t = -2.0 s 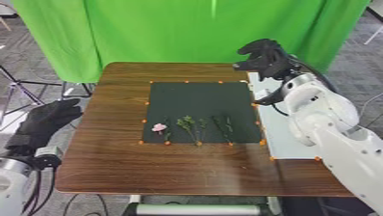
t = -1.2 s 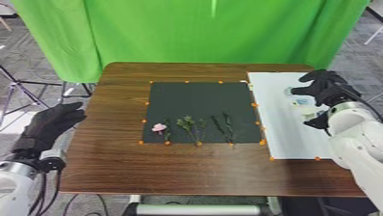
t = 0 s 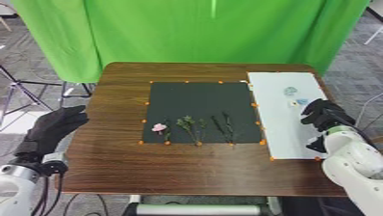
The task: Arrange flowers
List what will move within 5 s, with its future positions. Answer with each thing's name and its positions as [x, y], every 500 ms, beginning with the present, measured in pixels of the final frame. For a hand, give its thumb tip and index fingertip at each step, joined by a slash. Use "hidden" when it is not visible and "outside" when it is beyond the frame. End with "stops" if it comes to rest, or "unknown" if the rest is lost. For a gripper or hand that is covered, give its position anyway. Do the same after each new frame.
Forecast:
large white flower: [308, 114] [261, 101] [215, 89] [176, 88] [161, 99] [160, 101] [161, 107] [165, 110] [170, 110] [166, 109] [165, 110]
left robot hand: [84, 115]/[89, 119] [83, 114]/[89, 118] [82, 113]/[88, 117] [82, 111]/[88, 115] [85, 108]/[92, 111] [88, 106]/[95, 108] [69, 104]/[76, 103] [66, 102]/[73, 101] [73, 101]/[80, 101] [79, 101]/[85, 101] [81, 101]/[87, 102]
right robot hand: [301, 121]/[302, 113] [255, 106]/[256, 99] [208, 90]/[209, 84] [170, 87]/[170, 82] [155, 99]/[151, 96] [155, 101]/[151, 98] [156, 108]/[151, 103] [160, 110]/[156, 106] [165, 110]/[162, 106] [162, 109]/[160, 105] [162, 108]/[156, 106]

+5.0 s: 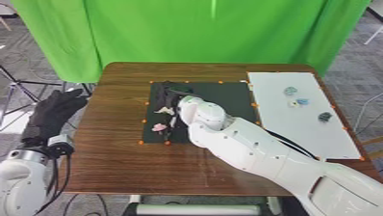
dark blue-gray flower: [324, 117] [324, 117] [324, 117] [324, 117] [324, 117] [324, 117] [318, 116] [281, 105] [209, 90] [190, 96] [183, 108]
left robot hand: [81, 101]/[87, 102] [82, 101]/[89, 102] [77, 106]/[83, 106] [76, 108]/[83, 109] [77, 110]/[84, 111] [78, 111]/[85, 113] [77, 112]/[84, 113] [77, 111]/[84, 112] [81, 110]/[87, 111] [85, 108]/[92, 110] [90, 107]/[97, 110]
right robot hand: [162, 108]/[156, 106] [160, 106]/[151, 104] [171, 70]/[171, 55] [288, 44]/[304, 22] [318, 96]/[336, 84] [313, 118]/[327, 111] [313, 117]/[318, 113] [276, 105]/[281, 101] [206, 90]/[208, 85] [186, 96]/[188, 92] [180, 107]/[182, 103]

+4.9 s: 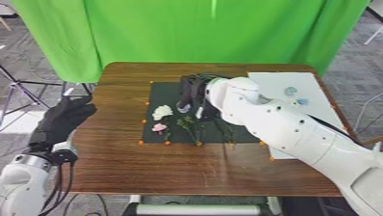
dark blue-gray flower: [184, 107] [181, 113] [180, 114] [183, 113] [183, 111] [179, 113] stops
right robot hand: [180, 106]/[183, 102] [177, 112]/[178, 107] [177, 114]/[178, 109] [178, 112]/[181, 108] [180, 111]/[181, 106] [183, 109]/[184, 102] [221, 94]/[225, 84] [259, 78]/[267, 66] [276, 90]/[286, 81] [286, 105]/[296, 97] [288, 108]/[295, 103]

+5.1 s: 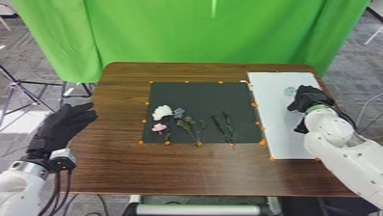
small white flower: hidden hidden hidden [224, 88] [201, 99] [199, 109] [200, 112] [199, 115] [198, 118] stops
right robot hand: [288, 109]/[294, 104] [286, 107]/[291, 103] [271, 98]/[274, 93] [232, 90]/[233, 84] [202, 100]/[201, 94] [200, 109]/[197, 104] [203, 114]/[198, 106] [208, 103]/[204, 95] [216, 83]/[214, 76] [272, 82]/[279, 73] [295, 92]/[306, 83]

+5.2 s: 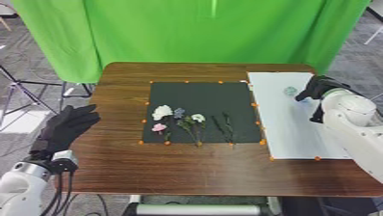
small blue flower: [302, 101] [290, 95] [277, 89] [237, 94] [208, 101] [211, 105] [220, 104] [224, 104] [223, 108] stops
right robot hand: [296, 98]/[306, 91] [283, 95]/[291, 88] [271, 91]/[276, 85] [233, 96]/[234, 90] [206, 103]/[204, 97] [210, 107]/[207, 101] [218, 107]/[216, 100] [224, 107]/[223, 100] [221, 99]/[220, 91] [255, 76]/[260, 65] [271, 85]/[274, 77]

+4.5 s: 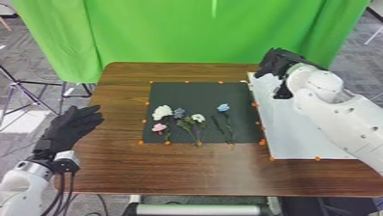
right robot hand: [255, 76]/[260, 65] [271, 85]/[274, 77] [287, 95]/[288, 88] [279, 97]/[279, 91] [264, 98]/[264, 92] [250, 99]/[249, 93] [243, 106]/[241, 101] [238, 115]/[236, 109] [235, 120]/[232, 114] [231, 121]/[229, 114] [241, 109]/[238, 101]

